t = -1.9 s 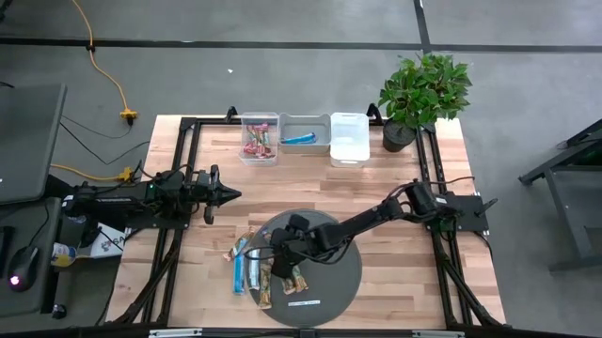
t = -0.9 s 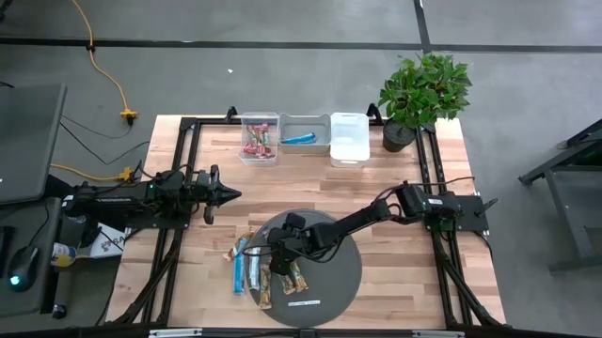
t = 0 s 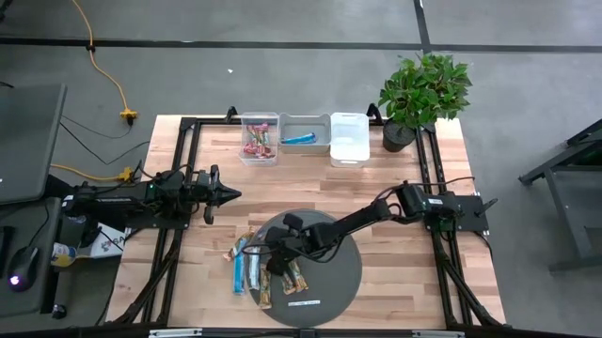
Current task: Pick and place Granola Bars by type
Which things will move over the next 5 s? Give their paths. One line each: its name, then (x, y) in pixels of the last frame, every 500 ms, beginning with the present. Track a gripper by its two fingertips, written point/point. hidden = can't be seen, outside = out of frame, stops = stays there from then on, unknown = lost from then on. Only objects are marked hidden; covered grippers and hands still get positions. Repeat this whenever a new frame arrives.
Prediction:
blue and silver granola bar: (268, 240) (251, 225) (236, 181) (243, 155) (256, 145) (270, 139) (285, 135) (294, 136) stops
robot's right gripper: (268, 245)/(269, 241) (250, 228)/(251, 224) (235, 184)/(236, 180) (244, 157)/(245, 153) (274, 141)/(274, 137) (294, 135)/(294, 132) (295, 129)/(295, 126) (299, 134)/(299, 131) (295, 136)/(295, 133) stops

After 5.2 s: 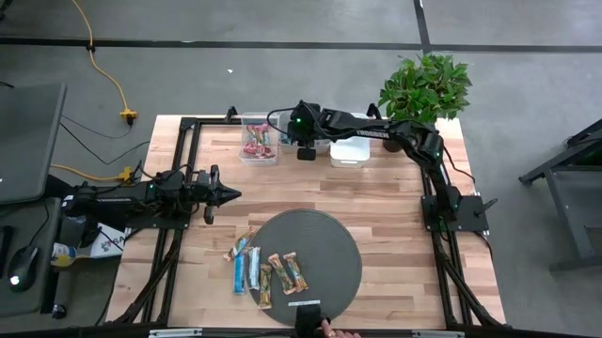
robot's right gripper: (297, 137)/(297, 130) (289, 134)/(293, 126) (277, 193)/(278, 187) (280, 243)/(279, 234) (282, 257)/(280, 245) (279, 256)/(278, 244) (277, 258)/(277, 246) (294, 264)/(296, 255) (296, 259)/(302, 253) (290, 272)/(297, 267) (290, 266)/(298, 261)

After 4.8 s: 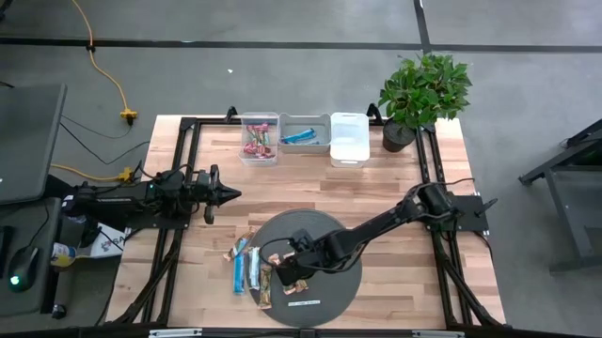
green and orange granola bar: (295, 272) (294, 273) (293, 273) (293, 273) (292, 273) (291, 272) (286, 263) (284, 232) (292, 205) hidden (337, 146)
robot's right gripper: (289, 266)/(297, 262) (288, 268)/(299, 260) (288, 272)/(299, 264) (288, 274)/(298, 266) (292, 272)/(300, 266) (292, 272)/(295, 269) (282, 262)/(283, 260) (272, 229)/(274, 228) (297, 189)/(299, 189) (324, 164)/(326, 163) (333, 142)/(335, 141)

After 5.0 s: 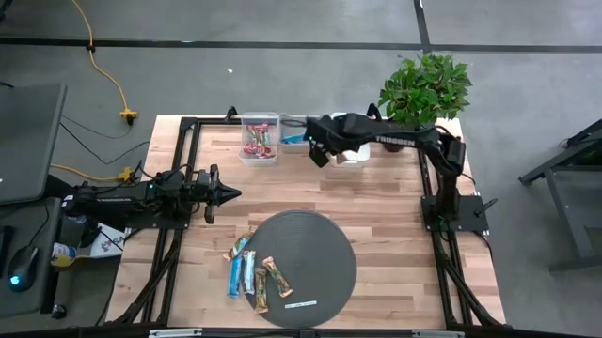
robot's right gripper: (333, 142)/(335, 141) (337, 135)/(339, 134) (340, 133)/(342, 131) (339, 135)/(344, 131) (330, 138)/(336, 135) (312, 144)/(317, 140) (293, 163)/(298, 159) (284, 199)/(288, 194) (283, 228)/(287, 222) (287, 242)/(292, 237) (309, 235)/(315, 230)

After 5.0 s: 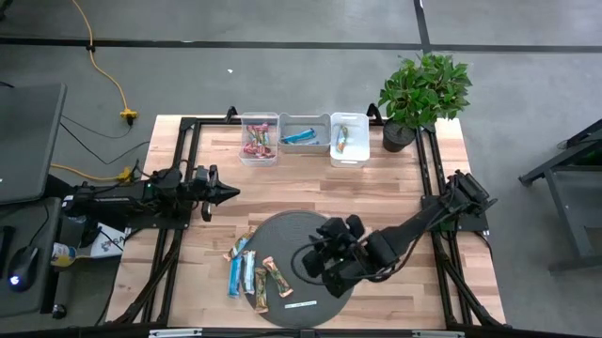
robot's left gripper: (240, 192)/(240, 192) (233, 190)/(233, 190) (231, 183)/(231, 183) (222, 176)/(222, 177) (203, 177)/(202, 187) (206, 207)/(208, 213) (218, 212)/(225, 219) (234, 225)/(242, 232) (242, 231)/(250, 238) (242, 234)/(249, 240) (245, 237)/(247, 240)
robot's right gripper: (309, 235)/(315, 230) (333, 219)/(340, 213) (354, 208)/(357, 203) (361, 191)/(361, 184) (354, 190)/(355, 179) (354, 185)/(357, 174) (354, 184)/(357, 174) (354, 185)/(357, 174) stops

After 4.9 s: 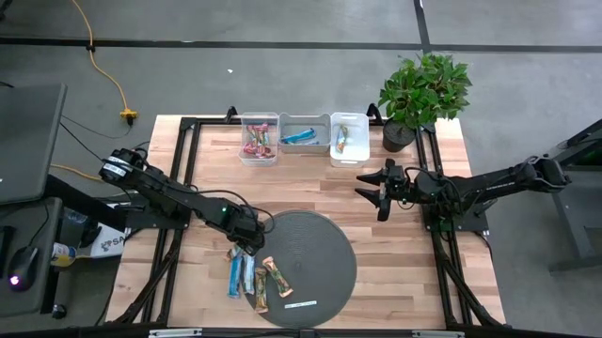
light blue and tan granola bar: (241, 244) (244, 243) (274, 213) (300, 193) (319, 181) (322, 185) stops
robot's left gripper: (244, 236)/(248, 240) (247, 237)/(249, 239) (280, 207)/(282, 209) (312, 176)/(313, 180) (323, 177)/(322, 180) stops
robot's right gripper: (354, 189)/(356, 179) (354, 190)/(355, 180) (354, 191)/(355, 181) (357, 191)/(356, 180) (346, 187)/(345, 174) (323, 200)/(321, 186) (324, 201)/(320, 187) (319, 204)/(315, 191) stops

